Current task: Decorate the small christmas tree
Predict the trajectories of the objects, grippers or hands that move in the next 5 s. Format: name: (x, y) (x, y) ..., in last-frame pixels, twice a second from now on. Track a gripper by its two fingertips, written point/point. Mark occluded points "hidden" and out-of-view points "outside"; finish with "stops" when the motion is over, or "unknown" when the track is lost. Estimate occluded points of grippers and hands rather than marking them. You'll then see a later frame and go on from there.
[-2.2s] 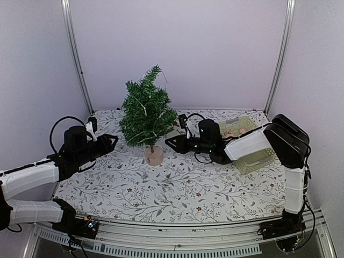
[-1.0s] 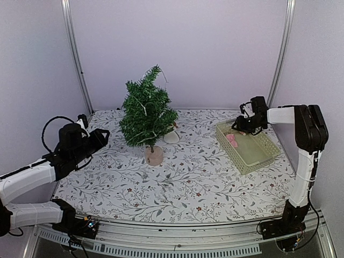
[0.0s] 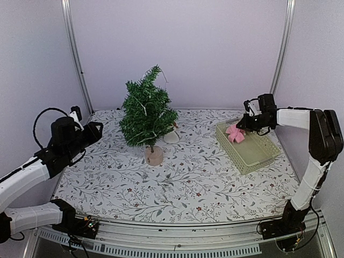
pink fabric bow: (235, 134) (231, 106) (194, 96) (182, 108) (169, 121) (162, 127) (149, 126) (115, 105) (140, 108) (155, 104) (157, 103)
robot's left gripper: (95, 129)/(102, 125) (97, 104)/(105, 103) (139, 99)/(142, 104) (153, 100)/(158, 107) (156, 109)/(160, 116) (162, 120)/(162, 121) (143, 118)/(143, 118) (101, 98)/(101, 98) (129, 99)/(129, 99) (151, 101)/(151, 101) (147, 98)/(147, 98)
robot's right gripper: (237, 126)/(237, 126) (235, 99)/(235, 99) (202, 84)/(202, 84) (177, 91)/(177, 91) (166, 112)/(166, 112) (164, 117)/(164, 117) (160, 118)/(165, 104) (165, 103)/(175, 89) (176, 113)/(180, 106) (177, 110)/(176, 104) (172, 101)/(173, 98)

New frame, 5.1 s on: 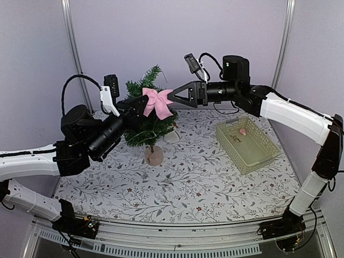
pink fabric bow: (157, 103) (160, 105) (168, 111) (165, 112) (162, 114) (159, 115) stops
robot's left gripper: (147, 97)/(147, 97) (149, 100)/(149, 100) (122, 92)/(138, 91) (101, 95)/(116, 92) (103, 99)/(118, 96) (108, 107)/(119, 106) (129, 118)/(136, 119) (138, 115)/(147, 117) (138, 113)/(145, 113) (135, 114)/(142, 114) (122, 113)/(129, 113)
robot's right gripper: (168, 98)/(169, 96) (159, 104)/(161, 102) (172, 109)/(172, 109) (168, 111)/(168, 111) (162, 111)/(162, 111) (161, 117)/(161, 117) (158, 113)/(158, 113) (158, 120)/(159, 119) (157, 116)/(160, 115) (159, 115)/(166, 113) (179, 110)/(184, 110)

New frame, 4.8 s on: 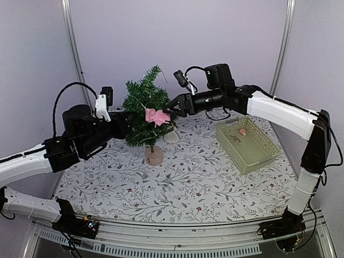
gold berry sprig: (235, 139) (235, 139) (235, 139) (235, 138) (235, 136) (230, 131) (200, 153) (187, 171) (173, 189) hidden hidden
robot's left gripper: (129, 113)/(136, 113) (116, 114)/(123, 113) (113, 114)/(120, 113) (113, 117)/(120, 115) (111, 117)/(119, 115) (112, 116)/(120, 116) (114, 118)/(122, 120) (125, 137)/(131, 141) (146, 164)/(150, 170) (175, 180)/(177, 190) (179, 191)/(179, 198)
robot's right gripper: (164, 110)/(170, 109) (217, 105)/(223, 107) (238, 133)/(245, 133) (239, 138)/(246, 137) (236, 140)/(237, 140) (237, 127)/(237, 127) (204, 162)/(205, 162) (183, 186)/(184, 185) (181, 193)/(185, 188) (201, 173)/(207, 169) (214, 162)/(221, 160)

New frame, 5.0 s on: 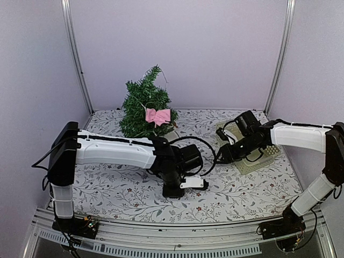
gold berry sprig: hidden hidden hidden hidden (158, 109) (140, 61) (140, 72) (141, 79) stops
robot's left gripper: (179, 191)/(178, 198) (181, 191)/(180, 197) (168, 192)/(168, 194) (165, 176)/(166, 176) (160, 100)/(160, 100) (137, 50)/(137, 50) (137, 63)/(137, 63) (140, 70)/(140, 70) (140, 76)/(146, 77) (130, 69)/(145, 71) (107, 70)/(122, 68)
robot's right gripper: (215, 161)/(221, 160) (215, 160)/(222, 160) (216, 160)/(222, 159) (216, 160)/(222, 159) (215, 155)/(221, 155) (214, 153)/(220, 152) (213, 152)/(219, 152) (213, 151)/(219, 151) (213, 151)/(219, 151) (212, 146)/(218, 145) (229, 123)/(236, 124)

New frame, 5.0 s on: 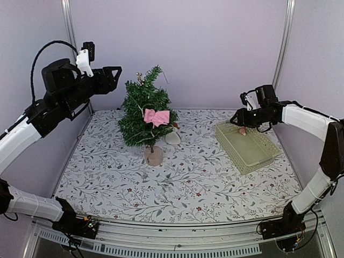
small pink ornament with white tip: (242, 132) (242, 132) (242, 132) hidden (240, 126) (227, 120) (222, 119) hidden hidden hidden hidden
robot's left gripper: (106, 71)/(121, 69) (105, 74)/(120, 72) (106, 75)/(120, 73) (105, 79)/(119, 77) (101, 89)/(114, 89) (115, 95)/(125, 101) (183, 116)/(188, 128) (210, 125)/(212, 134) (215, 129)/(216, 137) (214, 124)/(215, 131) (214, 124)/(214, 124)
robot's right gripper: (231, 121)/(238, 123) (237, 126)/(244, 127) (238, 130)/(245, 130) (243, 130)/(244, 130) (240, 118)/(240, 118) (227, 112)/(227, 112) (223, 118)/(223, 118) (221, 125)/(221, 125) (217, 126)/(217, 126) (216, 125)/(216, 125) (214, 121)/(214, 126)

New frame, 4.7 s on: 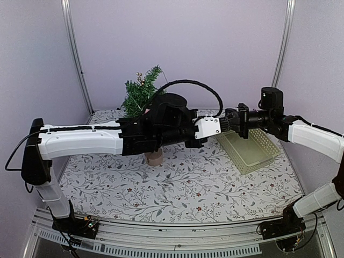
small pink ornament with white tip: hidden (195, 123) (158, 106) (121, 106) (123, 110) (127, 112) (130, 113) stops
robot's left gripper: (214, 122)/(214, 126) (207, 125)/(207, 125) (156, 98)/(156, 98) (119, 105)/(119, 105) (119, 108)/(119, 108) (127, 108)/(127, 108) (131, 107)/(131, 107) (128, 113)/(132, 114) (121, 111)/(130, 112) (105, 107)/(119, 106) (90, 106)/(106, 99)
robot's right gripper: (215, 124)/(215, 124) (214, 111)/(214, 130) (215, 107)/(215, 127) (215, 104)/(215, 126) (216, 104)/(216, 126) (217, 105)/(217, 127) (218, 104)/(218, 127) (219, 104)/(219, 126) (219, 104)/(219, 126) (221, 101)/(220, 123) (240, 83)/(241, 103)

